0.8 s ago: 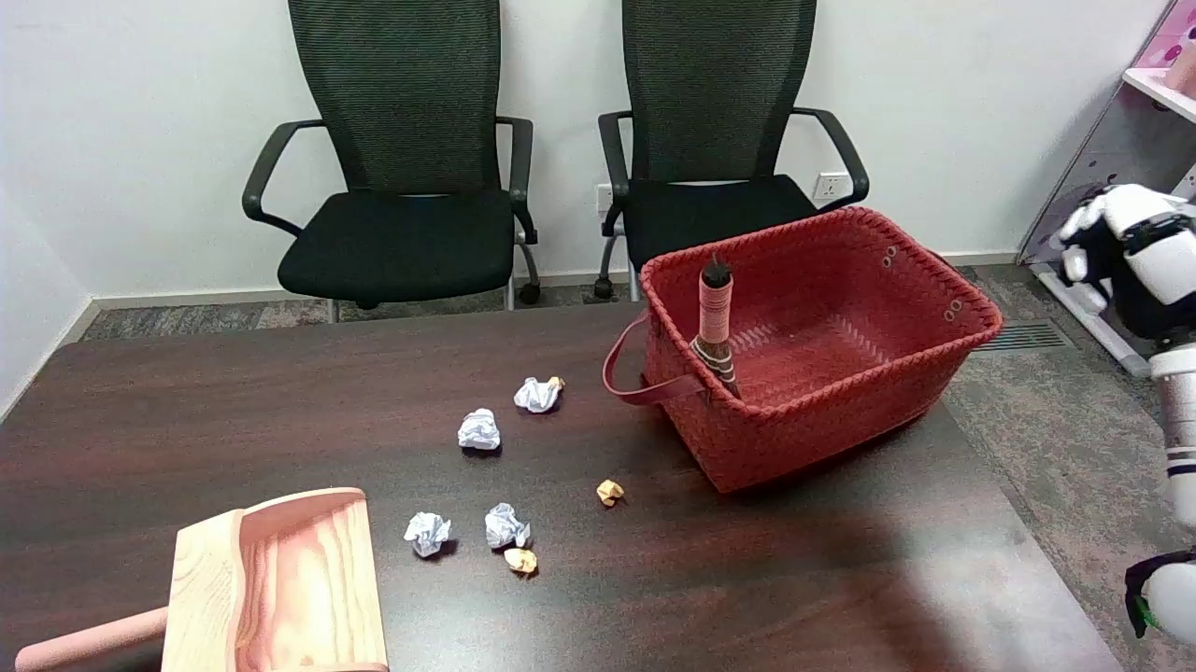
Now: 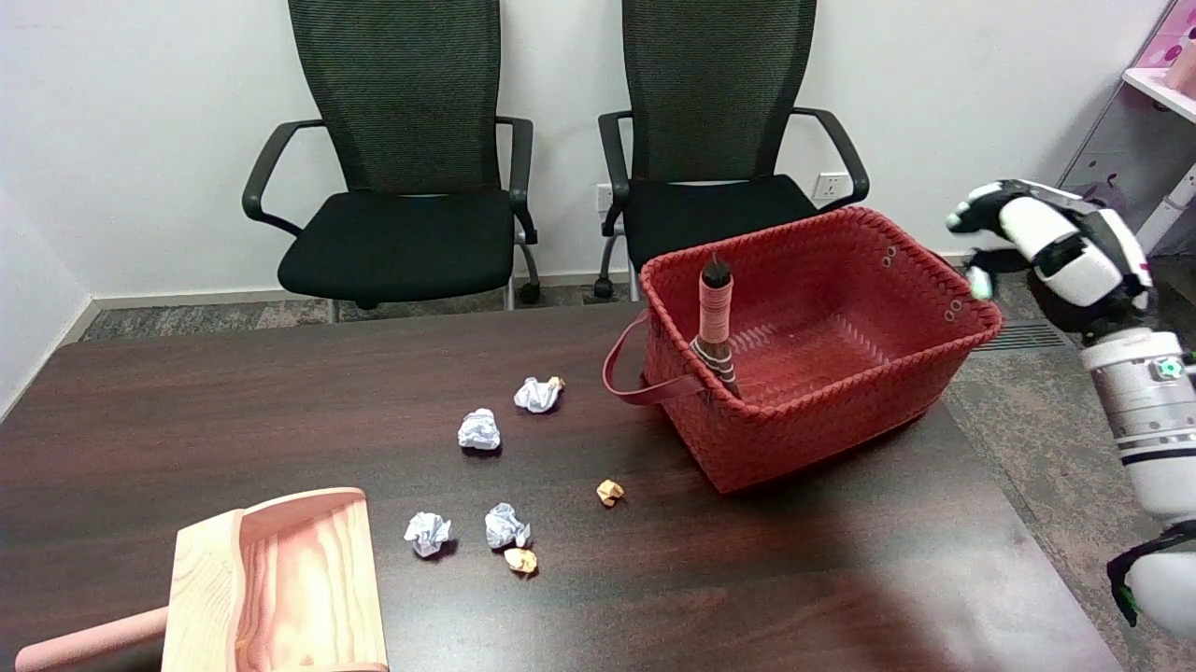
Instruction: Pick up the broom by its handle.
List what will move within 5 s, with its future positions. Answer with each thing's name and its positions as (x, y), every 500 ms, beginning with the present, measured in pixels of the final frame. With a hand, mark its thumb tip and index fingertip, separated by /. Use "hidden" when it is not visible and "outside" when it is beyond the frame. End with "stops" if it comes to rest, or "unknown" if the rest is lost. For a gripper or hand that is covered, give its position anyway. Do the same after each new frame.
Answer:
small straw broom with pink handle: (721, 360) (721, 360) (721, 360) (721, 360) (721, 360) (721, 360) (721, 360) (745, 363) (751, 354) (759, 326) (771, 287)
white and black robot hand: (981, 289)/(951, 224) (841, 235)/(861, 174) (755, 224)/(772, 164) (751, 327)/(701, 168) (716, 343)/(670, 193) (682, 359)/(640, 219) (666, 350)/(635, 261) (663, 325)/(679, 284) (667, 292)/(695, 278) (682, 238)/(707, 237) (702, 171)/(724, 177)

